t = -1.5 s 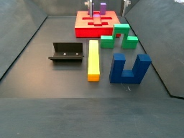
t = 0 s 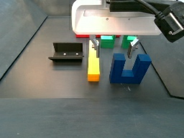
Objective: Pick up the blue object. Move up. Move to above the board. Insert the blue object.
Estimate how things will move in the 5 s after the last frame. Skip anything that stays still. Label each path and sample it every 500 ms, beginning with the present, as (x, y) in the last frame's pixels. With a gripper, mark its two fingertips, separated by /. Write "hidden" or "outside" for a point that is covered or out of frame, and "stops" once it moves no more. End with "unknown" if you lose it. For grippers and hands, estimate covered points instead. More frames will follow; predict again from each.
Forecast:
blue U-shaped block: (129, 69) (128, 69) (127, 68) (126, 67) (127, 67) (129, 68) (135, 49) (146, 17) hidden hidden hidden
gripper: (98, 55)/(127, 56) (99, 60)/(127, 60) (105, 64)/(122, 65) (106, 63)/(118, 63) (107, 63)/(119, 63) (109, 63)/(121, 64) (110, 50)/(124, 50) outside outside outside outside

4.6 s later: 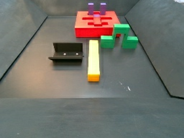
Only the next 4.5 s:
blue U-shaped block: hidden hidden hidden (102, 0) (99, 1) (97, 6) (97, 11) (98, 13) stops
gripper: outside outside outside outside outside (84, 4)/(92, 4) (84, 7)/(92, 6) (85, 9)/(93, 9) (88, 11)/(95, 10) (87, 11)/(94, 10)

